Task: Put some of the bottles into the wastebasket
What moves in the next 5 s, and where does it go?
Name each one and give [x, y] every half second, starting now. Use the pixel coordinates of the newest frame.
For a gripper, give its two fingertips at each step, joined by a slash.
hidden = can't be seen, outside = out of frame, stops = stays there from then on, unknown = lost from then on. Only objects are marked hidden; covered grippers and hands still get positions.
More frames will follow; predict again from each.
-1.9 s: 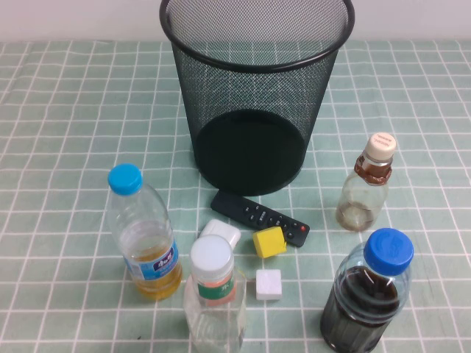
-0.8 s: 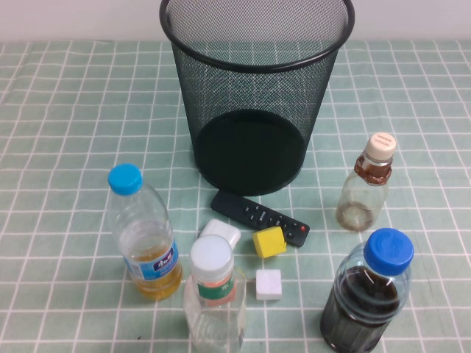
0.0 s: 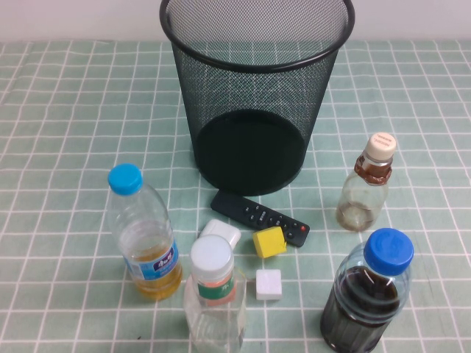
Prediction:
clear bottle with white cap and green label: [215, 299] [215, 299] [215, 299] [215, 299] [215, 299] [215, 299] [215, 299] [239, 274] [248, 216] [246, 137] [244, 59]
robot's left gripper: outside outside [59, 322]/[59, 322] [145, 295]/[145, 295] [201, 330]/[202, 331] [258, 255]/[301, 301] [259, 258]/[301, 294] [304, 282]/[330, 307] outside outside [330, 31]/[350, 43]

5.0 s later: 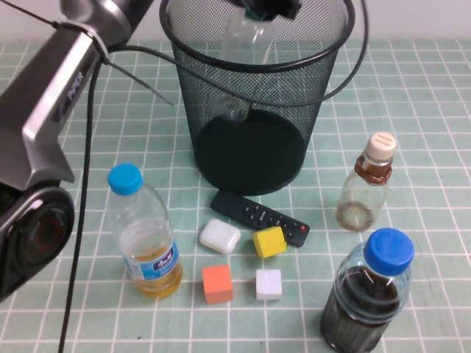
clear bottle with white cap and green label: [244, 59] [251, 95] [250, 116] [247, 121] stops
small bottle with cream cap and brown neck: [366, 185] [366, 185] [366, 185] [366, 185] [366, 185] [366, 185] [366, 185] hidden hidden [232, 24] [227, 62]
robot's left gripper: [330, 31]/[350, 43] [319, 69]/[347, 83] [332, 5]/[335, 7] outside [79, 95]/[79, 96] [59, 314]/[59, 314] outside stops
robot's right gripper: outside outside outside outside [459, 137]/[460, 137] [404, 143]/[431, 133] [377, 160]/[406, 150] [380, 161]/[398, 155] outside outside [239, 34]/[257, 31]

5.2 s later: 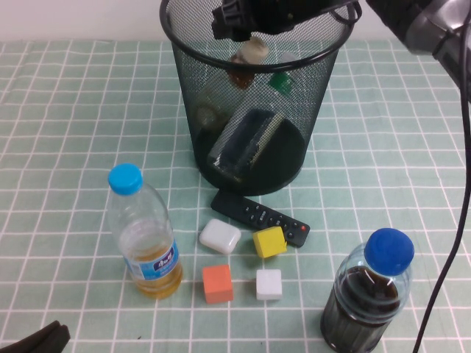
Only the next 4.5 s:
small bottle with cream cap and brown neck: [224, 88] [219, 101] [232, 90] stops
robot's left gripper: outside outside outside outside outside outside outside outside [8, 323]/[8, 323] outside
robot's right gripper: [237, 46]/[261, 42] [307, 11]/[308, 11] outside outside outside outside outside stops

